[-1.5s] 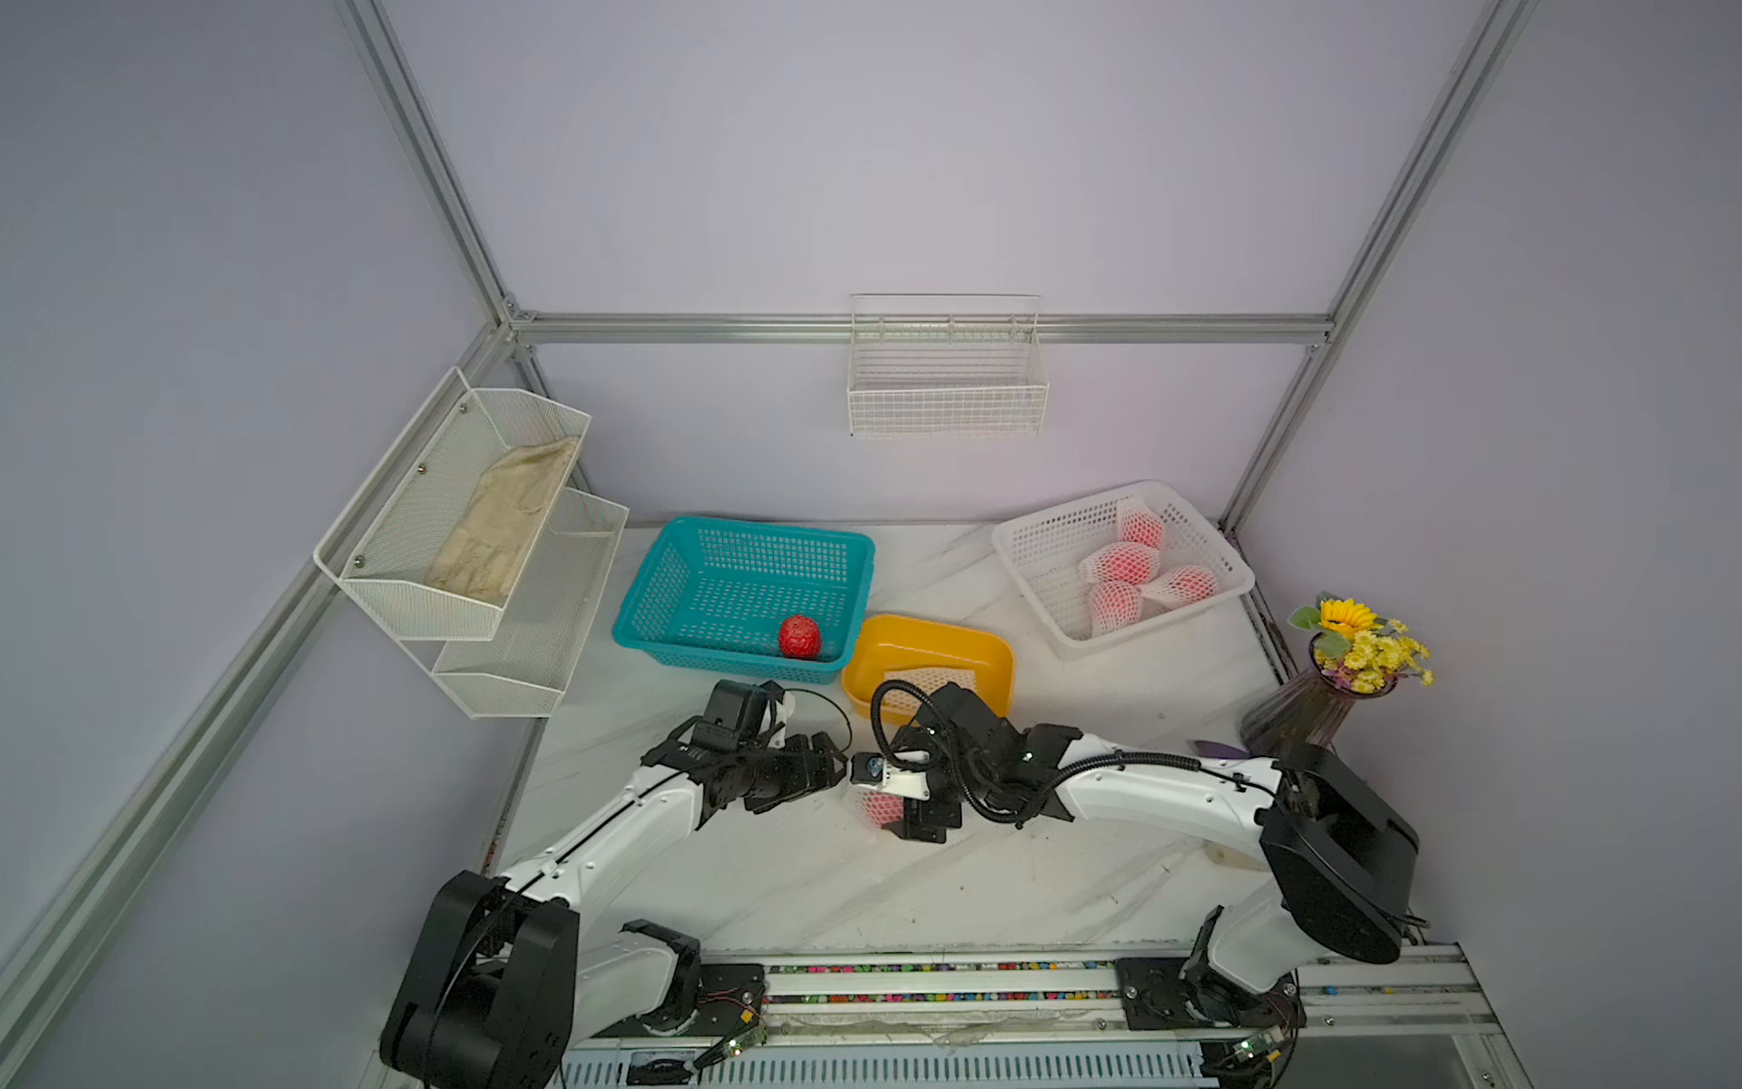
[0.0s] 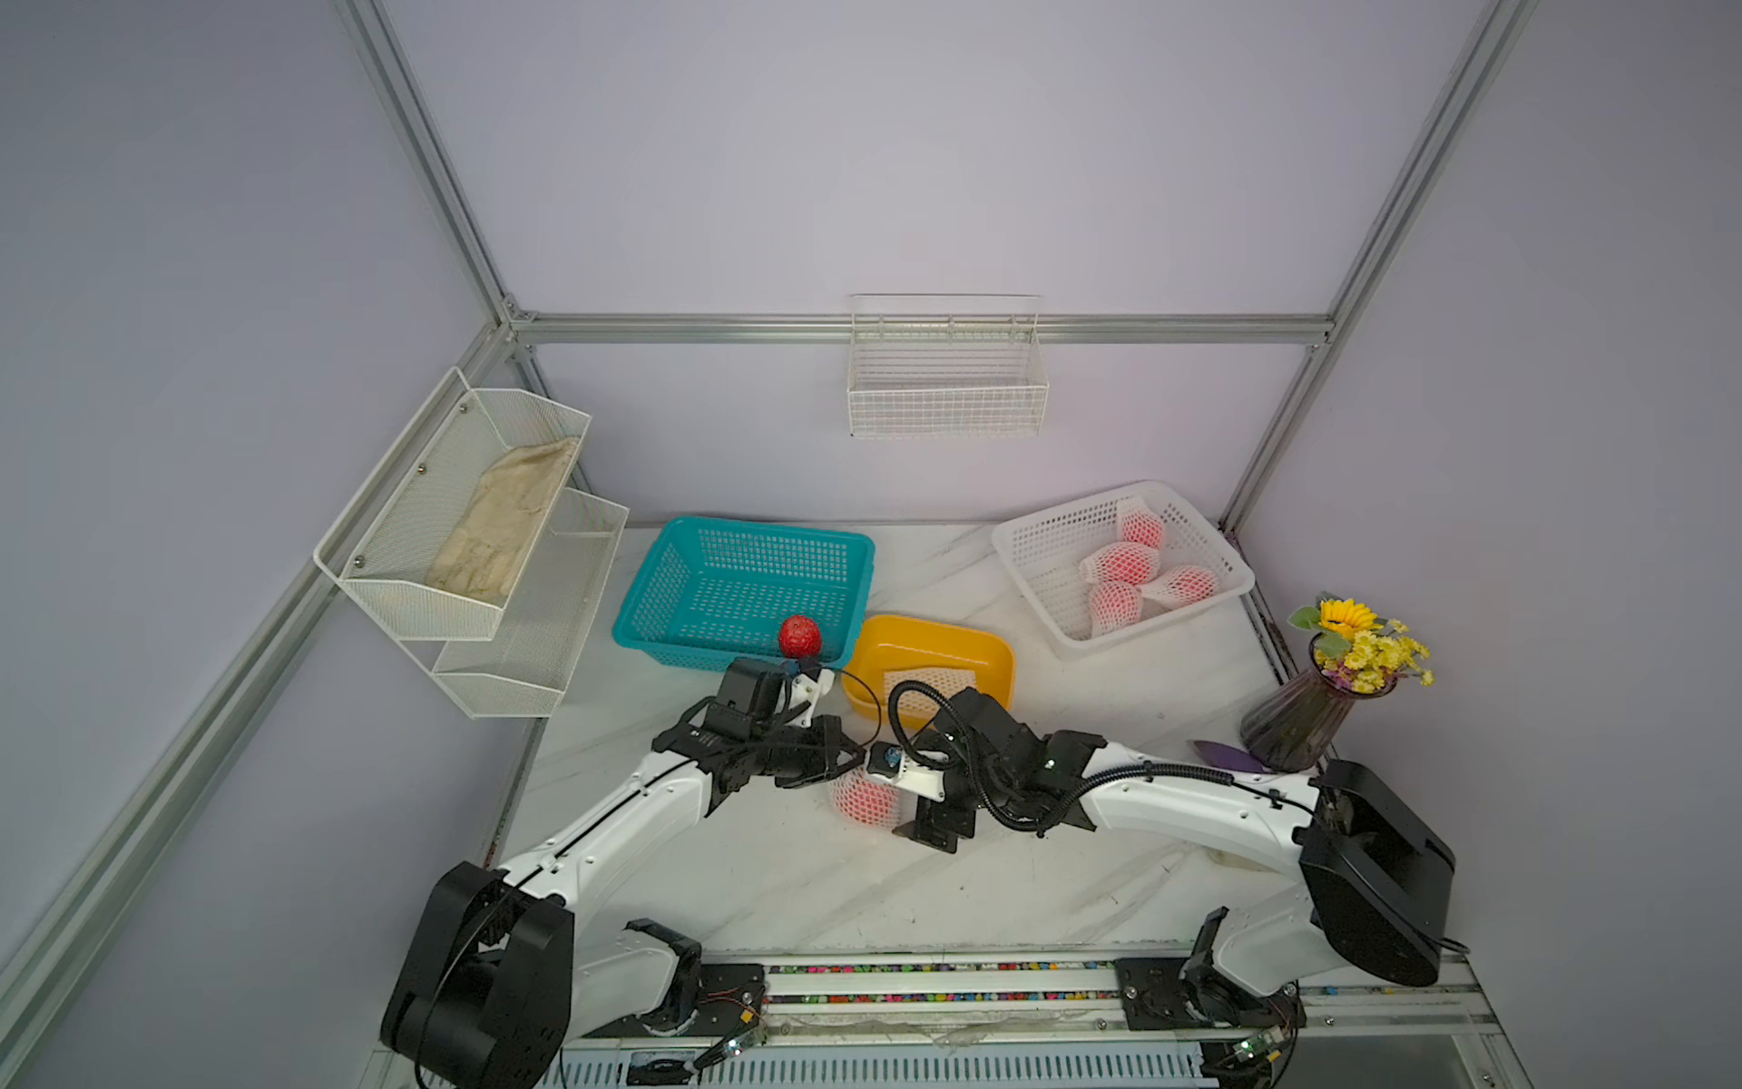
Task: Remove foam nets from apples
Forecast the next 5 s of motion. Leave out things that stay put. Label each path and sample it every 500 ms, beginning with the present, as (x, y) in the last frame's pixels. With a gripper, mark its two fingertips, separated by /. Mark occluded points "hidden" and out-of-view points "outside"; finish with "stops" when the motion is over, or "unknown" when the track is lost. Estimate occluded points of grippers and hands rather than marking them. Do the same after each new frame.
robot's left gripper: (864, 756)/(865, 756) (858, 762)/(859, 762) (880, 766)/(882, 766) (884, 773)/(890, 773) (891, 774)/(898, 775) (876, 779)/(894, 781) (886, 787)/(902, 791) (892, 791)/(907, 794) (882, 798)/(908, 805) (868, 794)/(905, 806) (879, 804)/(900, 811)
robot's right gripper: (897, 829)/(906, 763) (900, 821)/(912, 759) (902, 831)/(913, 763) (898, 827)/(905, 759) (894, 825)/(893, 759) (888, 824)/(882, 760) (891, 830)/(883, 766) (885, 825)/(882, 757) (883, 838)/(866, 770) stops

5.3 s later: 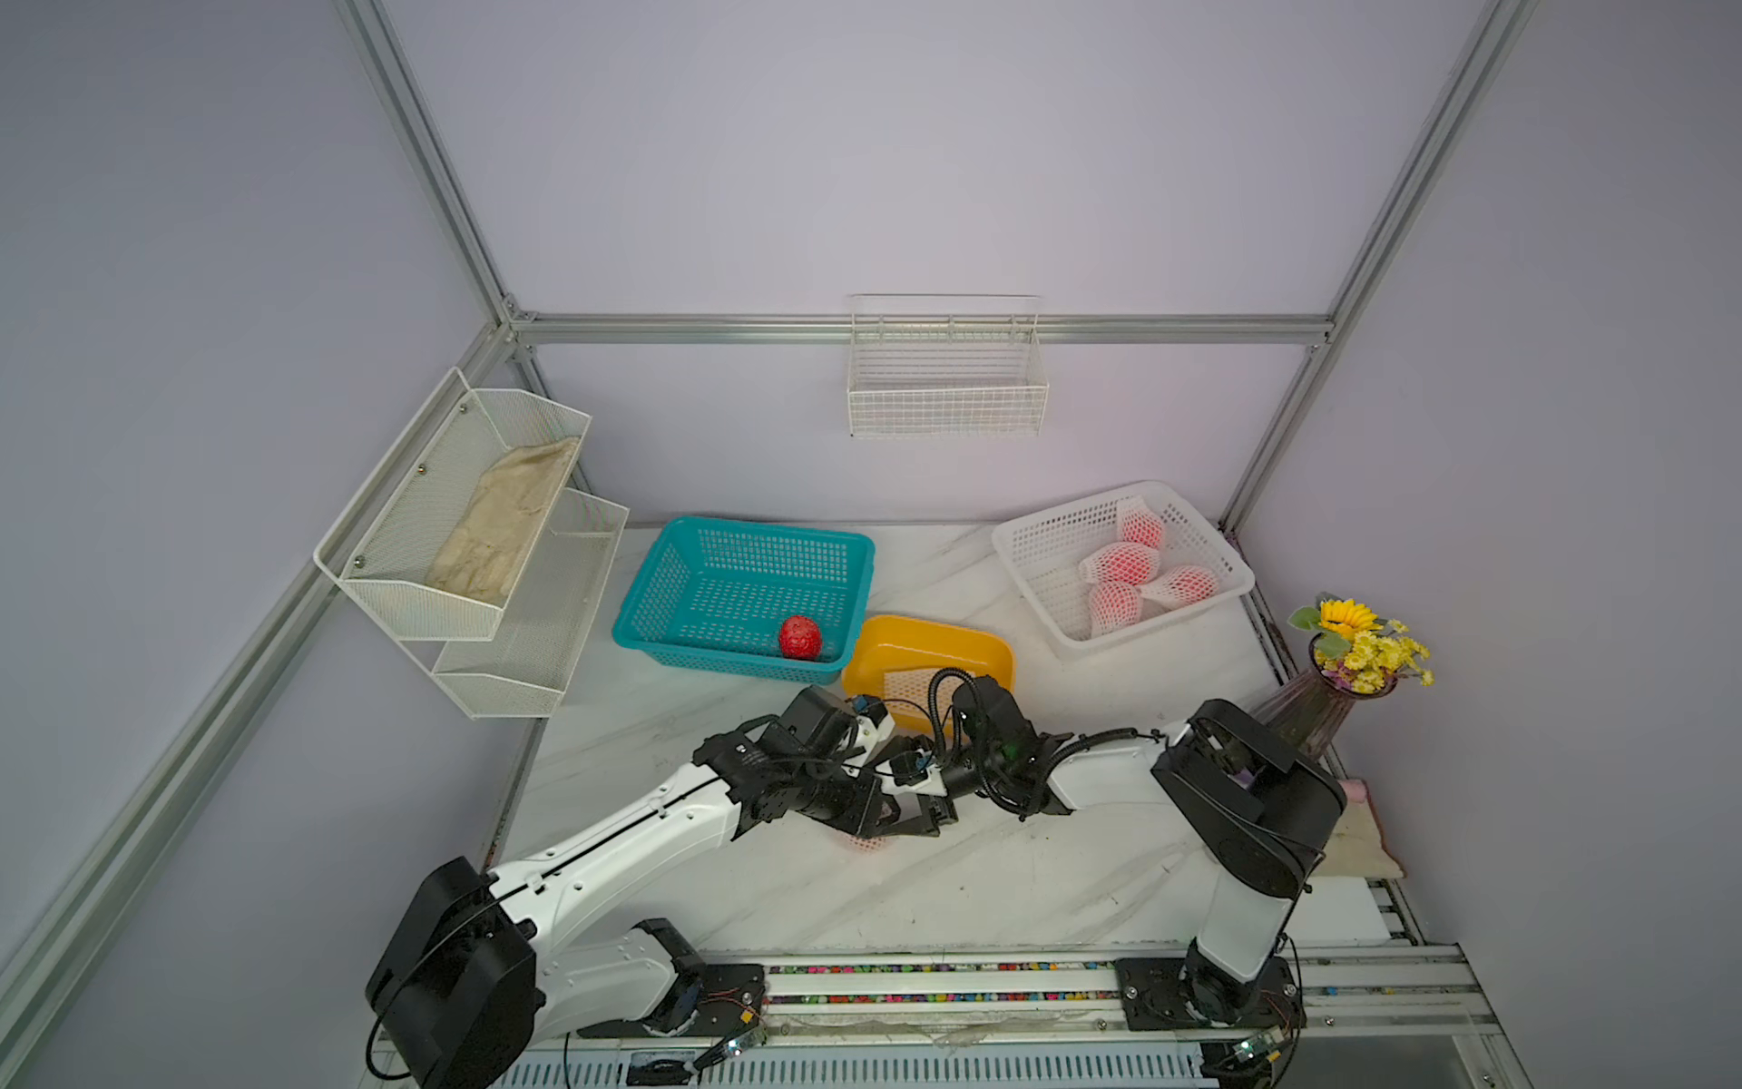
red apple: (863, 822) (860, 822) (857, 822) (846, 822) hidden (792, 828) (802, 813) (808, 788) (810, 779) (797, 773) (796, 775)
white foam net: (863, 819) (863, 819) (860, 819) (849, 819) hidden (797, 825) (807, 812) (811, 787) (810, 777) stops
robot's left gripper: (875, 806)/(900, 816) (869, 805)/(895, 815) (867, 804)/(895, 814) (860, 803)/(895, 818) (855, 790)/(892, 805) (803, 758)/(843, 766) (729, 784)/(767, 770) (736, 823)/(769, 802) (788, 798)/(812, 782) (727, 786)/(763, 761) (694, 777)/(723, 743)
robot's right gripper: (874, 836)/(860, 777) (871, 832)/(858, 781) (871, 824)/(861, 791) (879, 833)/(872, 803) (880, 831)/(874, 800) (879, 828)/(872, 798) (880, 823)/(874, 785) (860, 806)/(853, 745) (820, 809)/(819, 744) (805, 796)/(807, 728) (795, 796)/(793, 730)

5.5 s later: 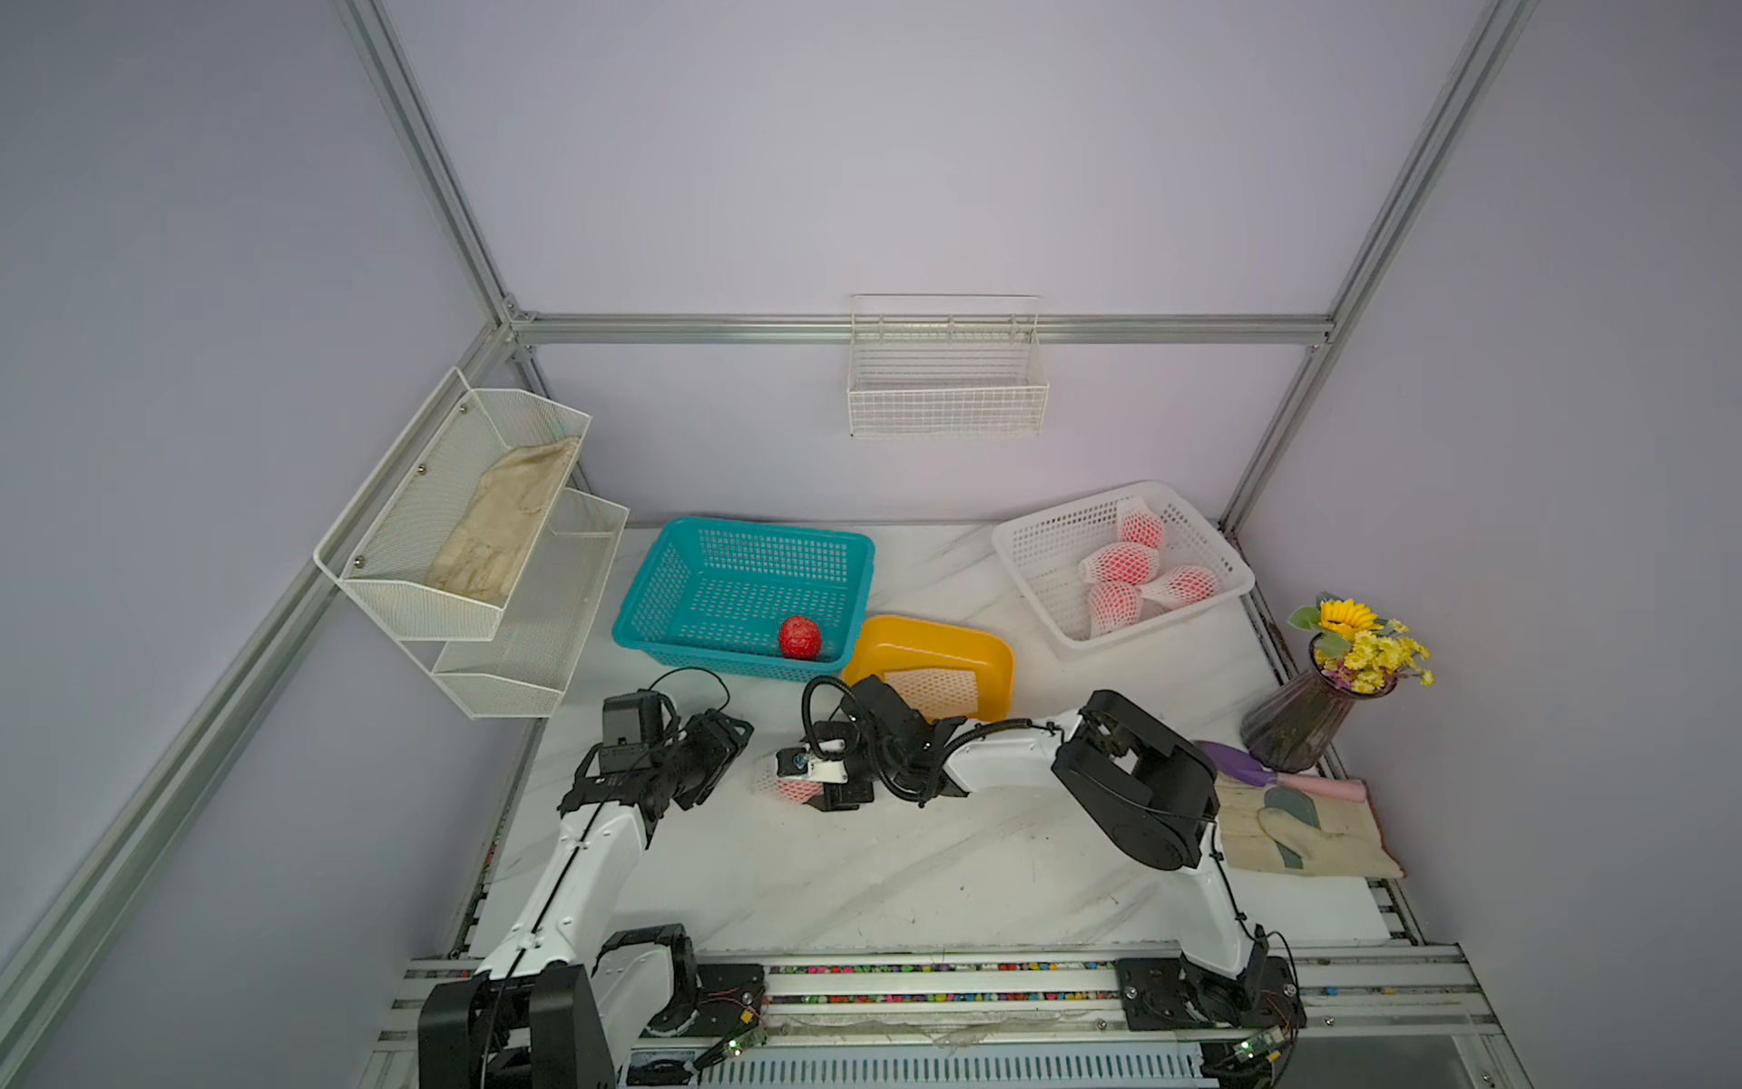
red apple: (803, 781) (819, 760) (817, 760) (822, 762) (832, 775) (841, 788) (855, 795) (860, 770) (849, 784) (853, 778) (857, 772)
white foam net: (803, 781) (819, 757) (814, 757) (819, 760) (828, 772) (837, 785) (849, 792) (860, 768) (849, 776) (852, 768) (854, 761)
robot's left gripper: (727, 760)/(751, 727) (767, 750)/(784, 722) (782, 750)/(793, 728) (798, 735)/(799, 733) (813, 748)/(814, 747) (819, 757)/(820, 756) (841, 759)/(842, 758) (860, 739)/(861, 738) (865, 743)/(868, 742) (796, 727)/(854, 724) (791, 751)/(844, 757)
robot's right gripper: (802, 799)/(798, 749) (816, 783)/(815, 731) (812, 784)/(811, 731) (814, 790)/(812, 730) (834, 809)/(834, 736) (872, 830)/(875, 756) (842, 793)/(846, 723) (849, 784)/(852, 735) (850, 768)/(850, 754) (849, 763)/(849, 757) (844, 755)/(844, 751)

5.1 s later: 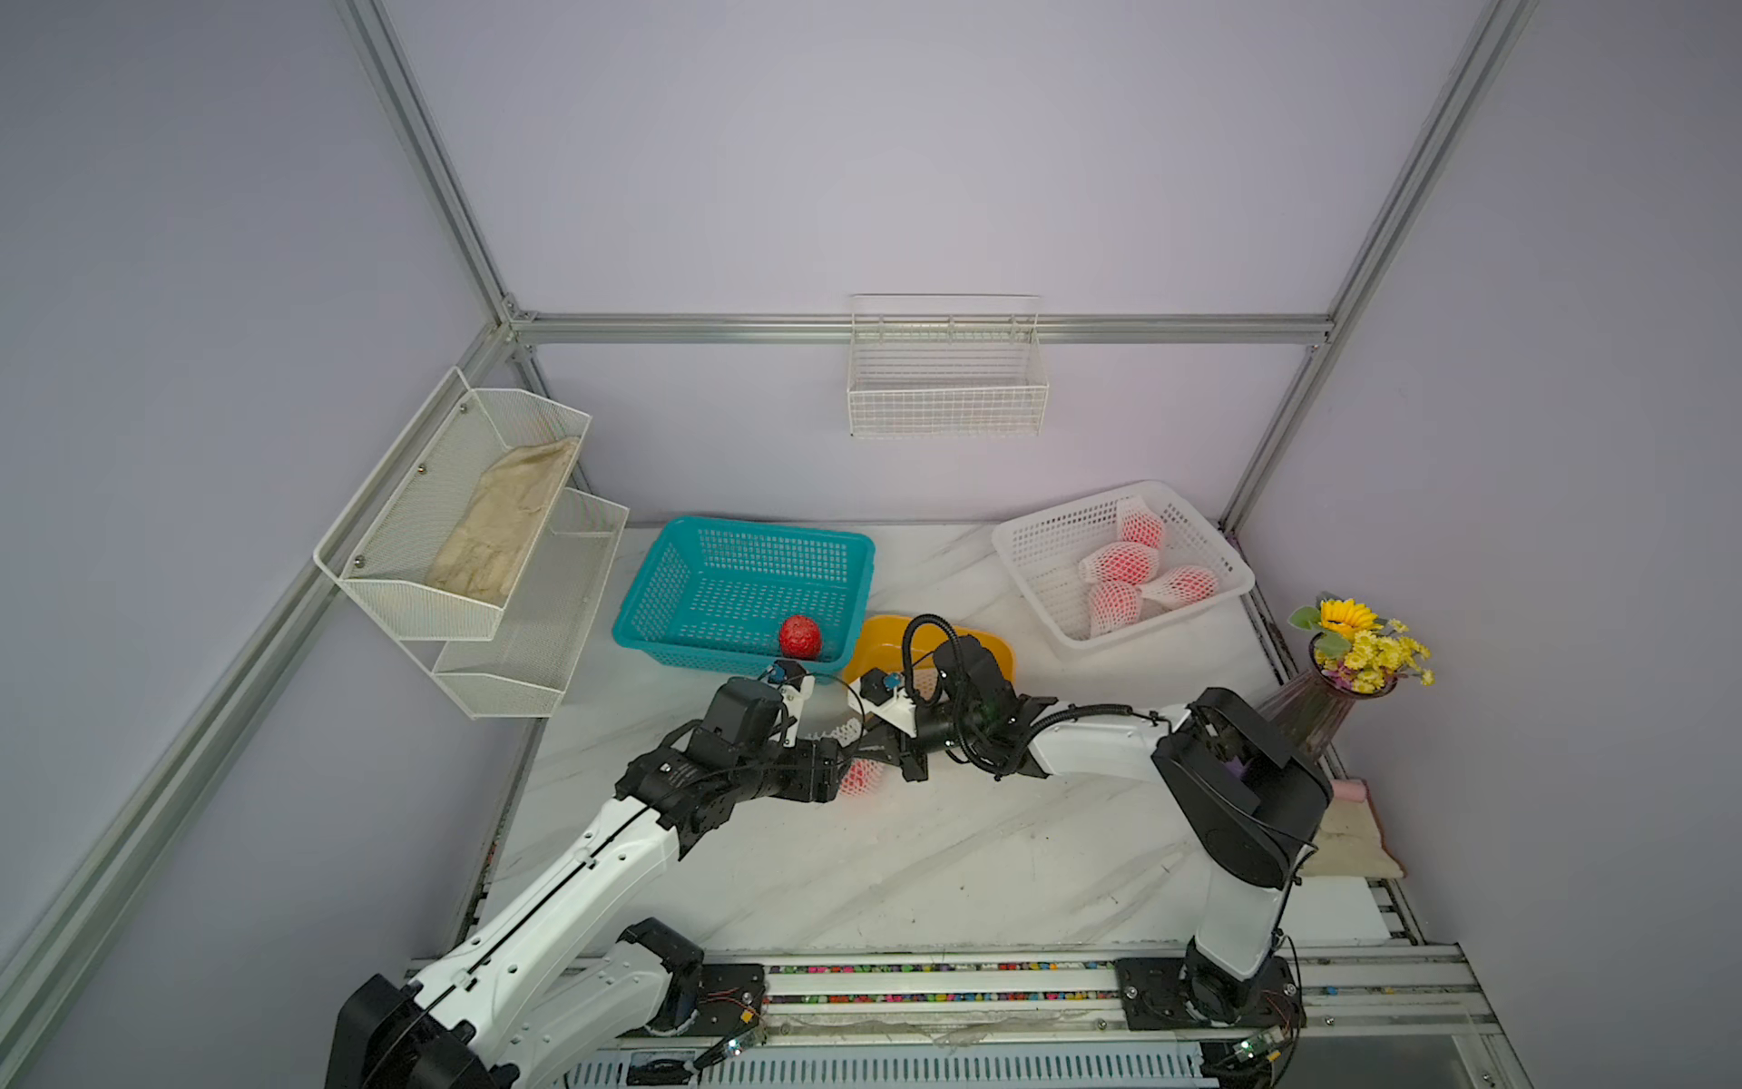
red apple: (857, 770) (857, 763) (861, 768) (866, 769) (866, 765) (868, 765) (870, 763) (869, 756) (825, 651) (751, 632) (751, 632)
white foam net: (855, 760) (852, 748) (854, 745) (856, 719) (883, 652) (919, 672) (938, 690) stops
robot's left gripper: (798, 755)/(849, 762) (824, 748)/(856, 756) (840, 745)/(850, 748) (792, 733)/(846, 744) (779, 734)/(846, 745) (811, 755)/(872, 776) (833, 751)/(891, 777) (854, 758)/(885, 774) (750, 572)/(790, 574) (733, 635)/(767, 631) (724, 631)/(784, 620)
robot's right gripper: (843, 753)/(843, 749) (839, 742)/(840, 738) (841, 737)/(841, 732) (844, 720)/(846, 713) (897, 615)/(903, 607) (917, 680)/(942, 638) (915, 652)/(954, 597) (944, 659)/(991, 604) (946, 666)/(994, 614) stops

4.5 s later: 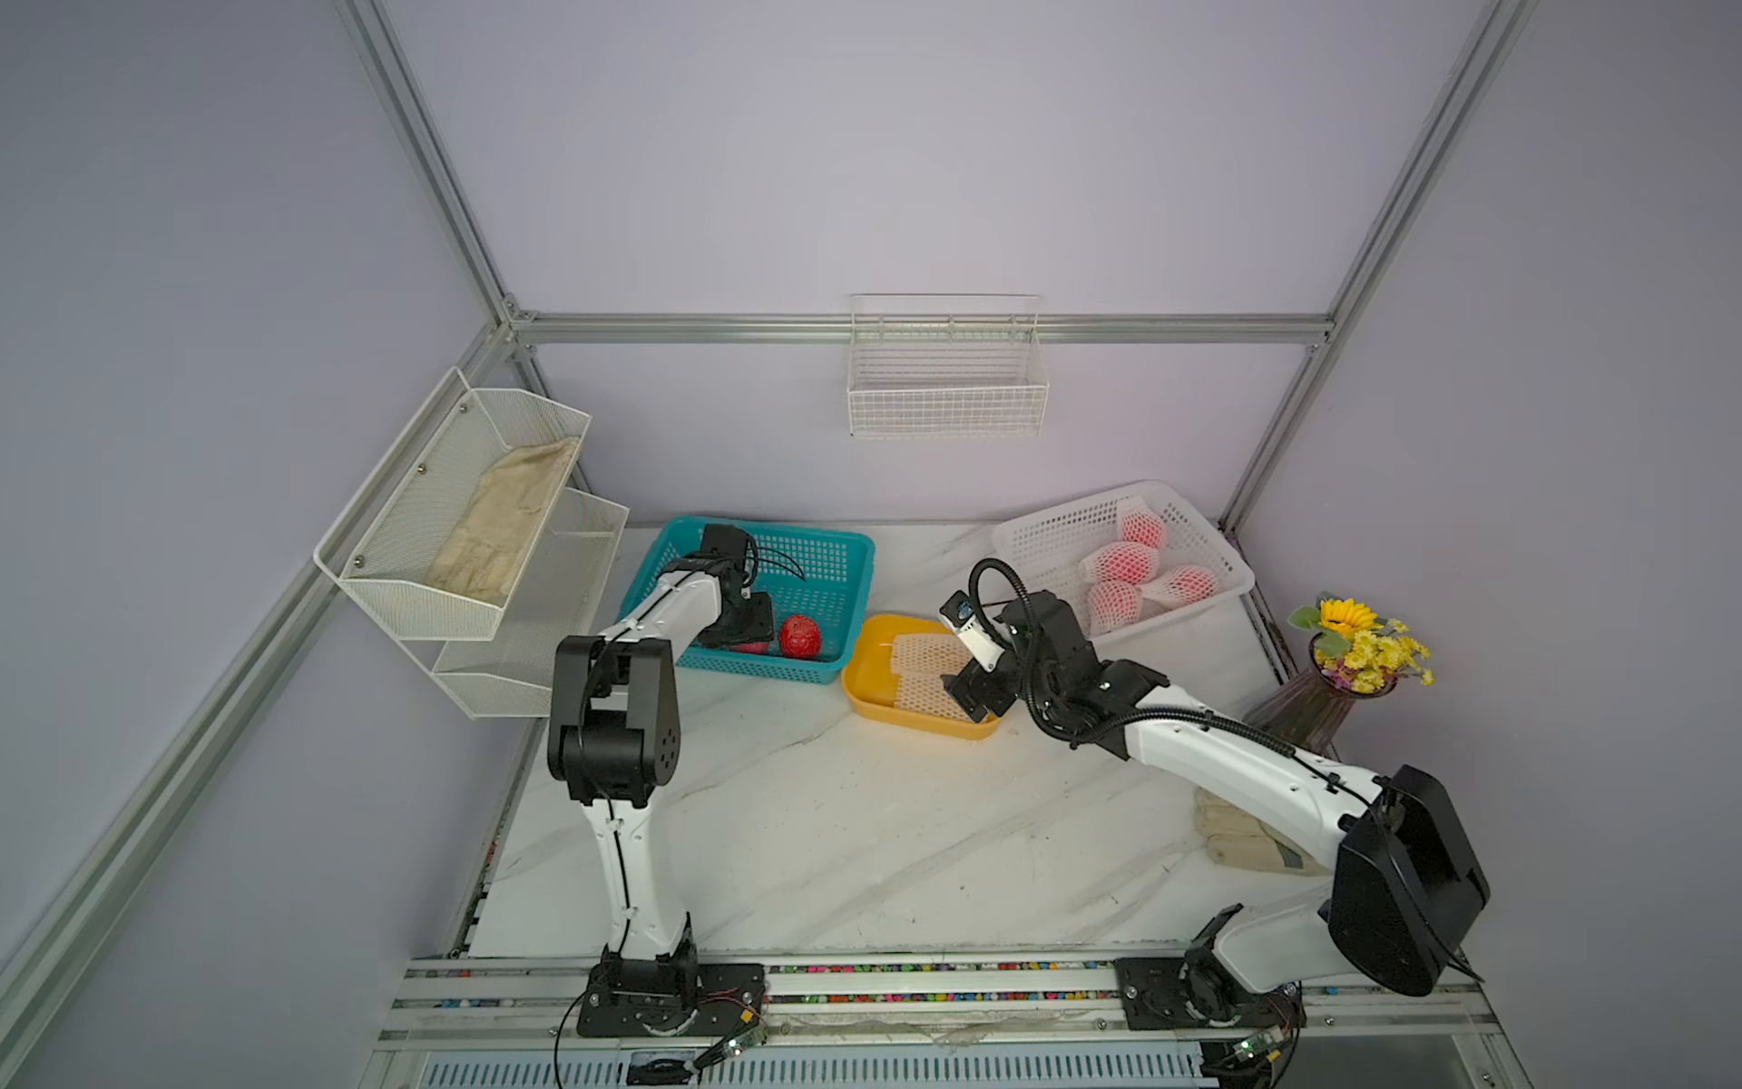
apple in white foam net: (1113, 607) (1113, 607) hidden (1113, 607) (1105, 610) (1102, 607) (1100, 611) (1103, 617) (1097, 622) (1096, 619) (1075, 632)
robot's left gripper: (733, 635)/(767, 631) (724, 631)/(784, 620) (761, 609)/(833, 611) (796, 649)/(864, 659) (801, 652)/(868, 663) (803, 648)/(870, 660) (805, 654)/(871, 664) (805, 659)/(871, 669) (807, 657)/(872, 668) (807, 657)/(872, 668) (836, 663)/(900, 686)
robot's right gripper: (945, 676)/(991, 625) (955, 671)/(1004, 622) (1030, 581)/(1091, 554) (1074, 576)/(1133, 565) (1061, 586)/(1112, 581) (1065, 561)/(1122, 558) (1080, 585)/(1135, 596) (1076, 596)/(1127, 609) (1076, 617)/(1119, 626) (1078, 601)/(1117, 613) (1087, 584)/(1122, 603)

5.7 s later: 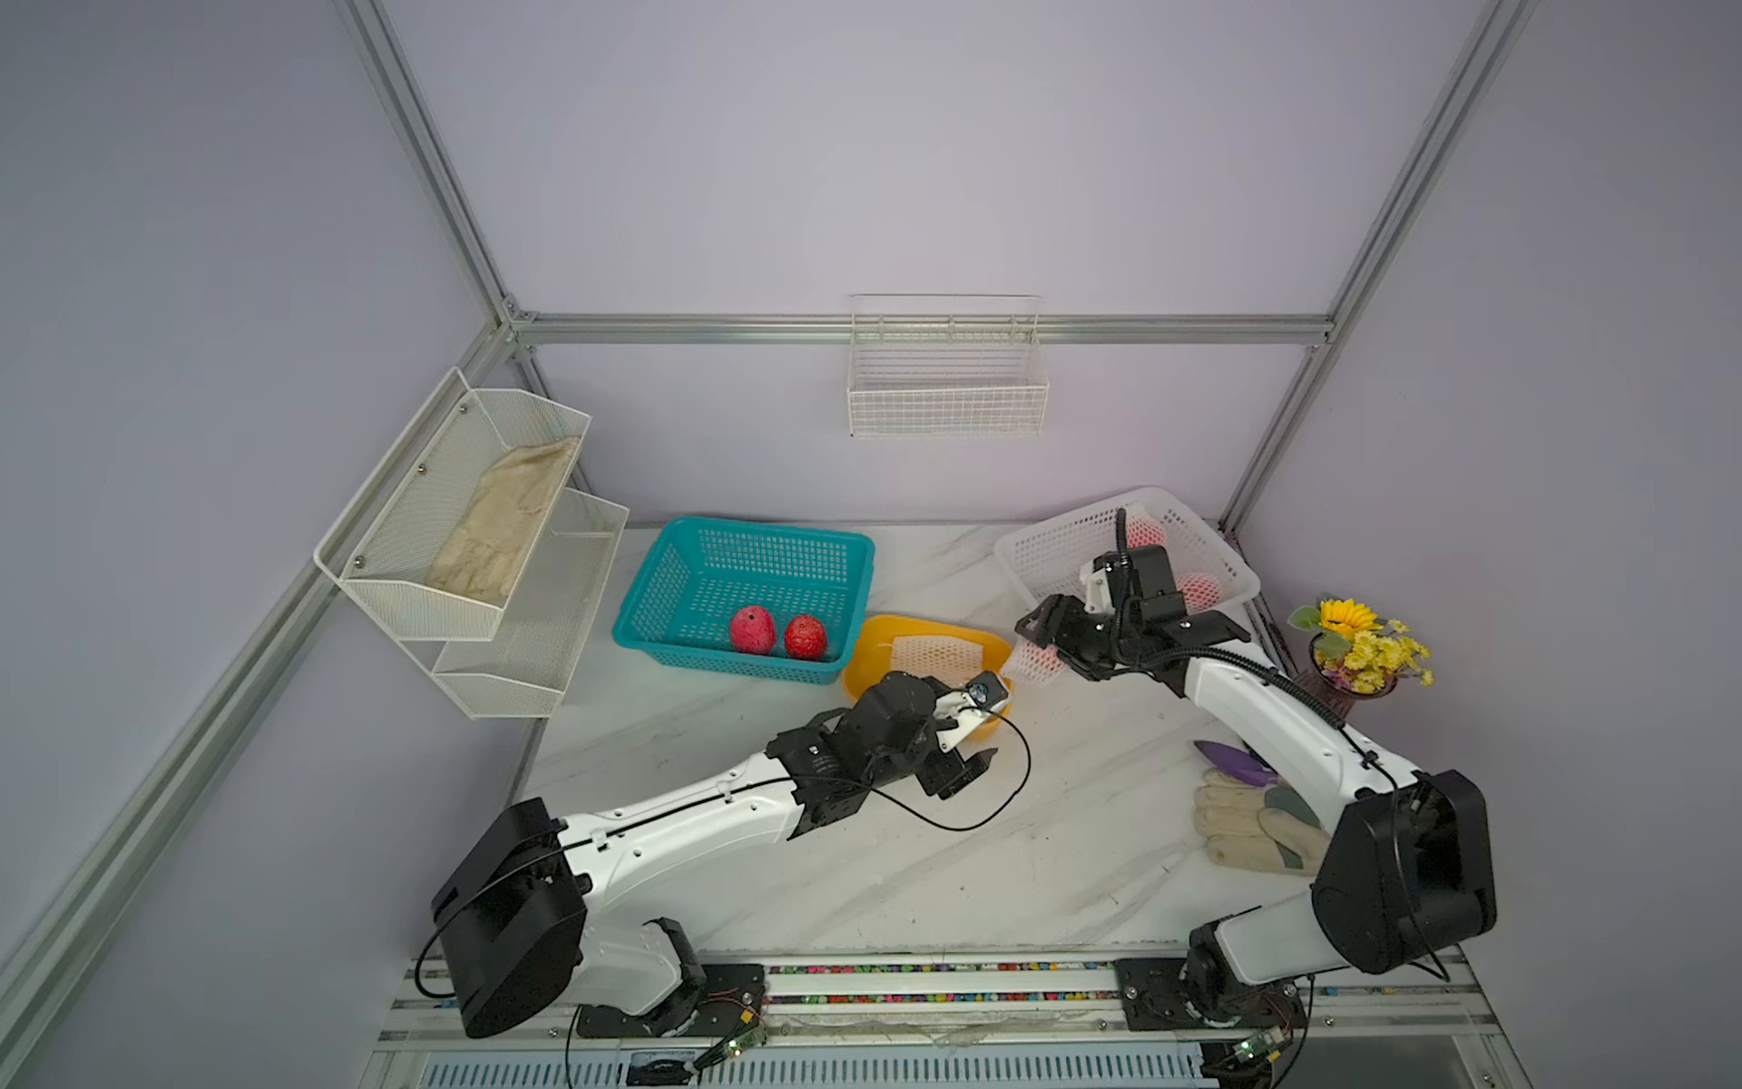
apple in white foam net: (1045, 651) (1030, 713) (1017, 755) (1009, 774) (1003, 769) (999, 765) (999, 762) (998, 760) (987, 766) (945, 778) (925, 776)
robot's left gripper: (962, 697)/(993, 750) (981, 719)/(1004, 767) (951, 743)/(977, 799) (945, 754)/(970, 811) (947, 766)/(969, 824) (939, 777)/(960, 832) (938, 767)/(957, 817) (956, 771)/(962, 788) (959, 786)/(960, 789) (924, 786)/(925, 788) (907, 792)/(909, 794)
robot's right gripper: (1019, 626)/(1051, 648) (988, 696)/(1019, 722) (996, 742)/(1029, 771) (983, 752)/(1022, 786) (984, 746)/(1034, 789) (998, 740)/(1049, 784) (1005, 712)/(1058, 755) (1020, 698)/(1074, 723) (1025, 700)/(1070, 695) (985, 743)/(1014, 708) (953, 817)/(963, 753)

